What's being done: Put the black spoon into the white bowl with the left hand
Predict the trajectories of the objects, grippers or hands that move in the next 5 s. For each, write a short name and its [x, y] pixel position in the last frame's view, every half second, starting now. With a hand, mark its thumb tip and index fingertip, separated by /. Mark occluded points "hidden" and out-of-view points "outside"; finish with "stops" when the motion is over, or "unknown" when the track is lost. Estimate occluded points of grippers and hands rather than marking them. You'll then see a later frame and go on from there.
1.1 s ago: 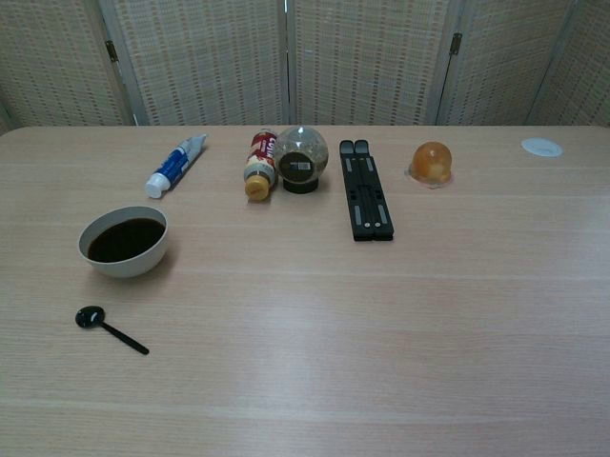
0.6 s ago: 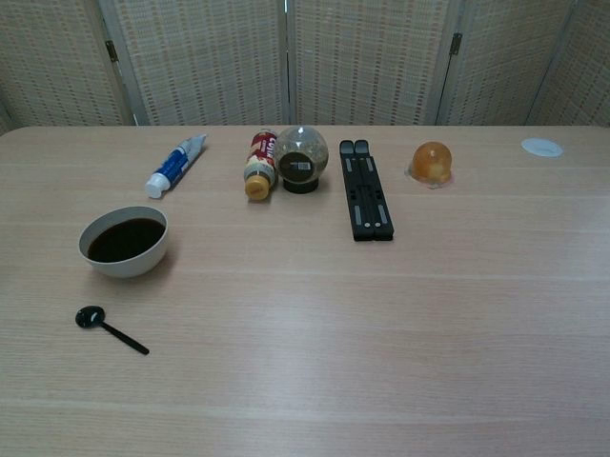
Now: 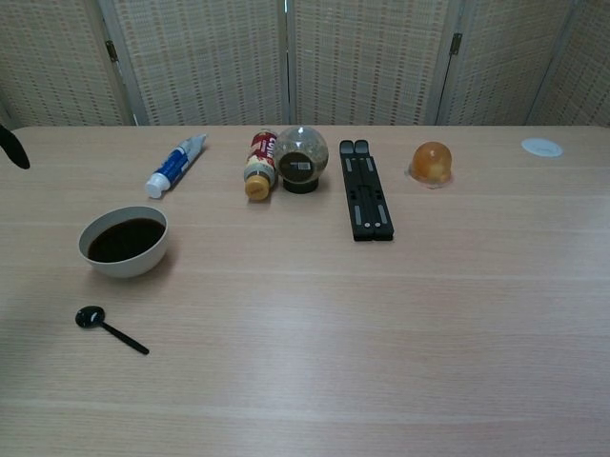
black spoon: [109, 328] [109, 328] [109, 328] [109, 328] [109, 328] [109, 328] [109, 327] [110, 324] [100, 323] [80, 292] [66, 228]
left robot hand: [0, 221]/[27, 167] [80, 287]/[111, 255] [107, 325]/[130, 300] [117, 342]/[139, 321] [121, 347]/[139, 329] [125, 346]/[137, 333] [129, 343]/[134, 336] [127, 342]/[131, 336] [118, 340]/[124, 332] [104, 304]/[111, 296] [82, 224]/[87, 215]

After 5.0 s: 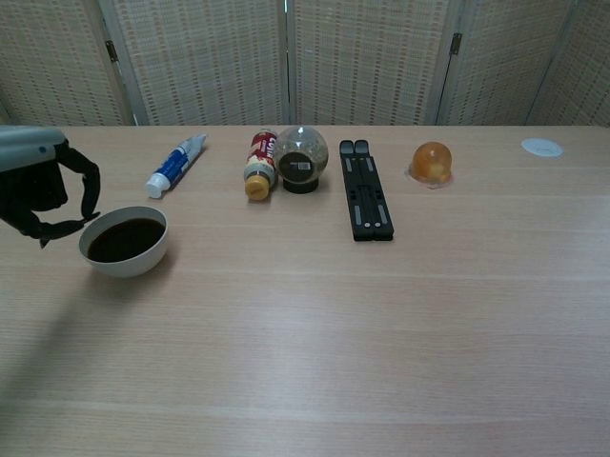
black spoon: [66, 228] [116, 202] [143, 213] [133, 225] [130, 232] [142, 224] [127, 231] [146, 233] [139, 226] [139, 236] [145, 231]
left robot hand: [82, 224]/[87, 215] [126, 189]/[131, 180] [155, 199]/[157, 192] [146, 213]/[149, 207] [143, 221]/[145, 215] [154, 215]/[156, 209] [144, 222]/[146, 216] [160, 224]/[162, 219] [154, 218]/[155, 212] [154, 228]/[156, 222] [158, 222]/[160, 217]

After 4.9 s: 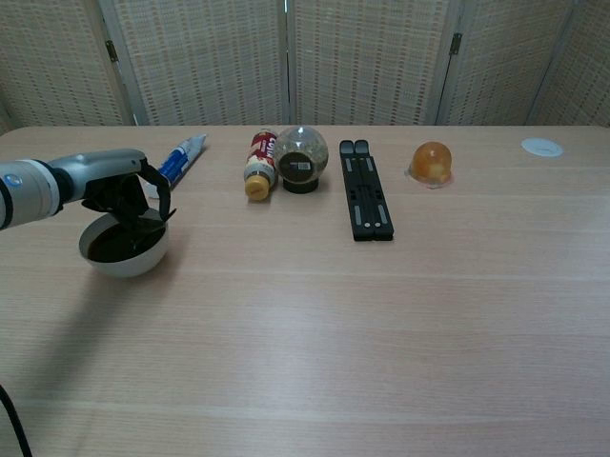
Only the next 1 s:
black spoon: [149, 232] [130, 226] [148, 231]
left robot hand: [162, 224]/[164, 218] [142, 217]/[145, 211] [120, 195]/[138, 141]

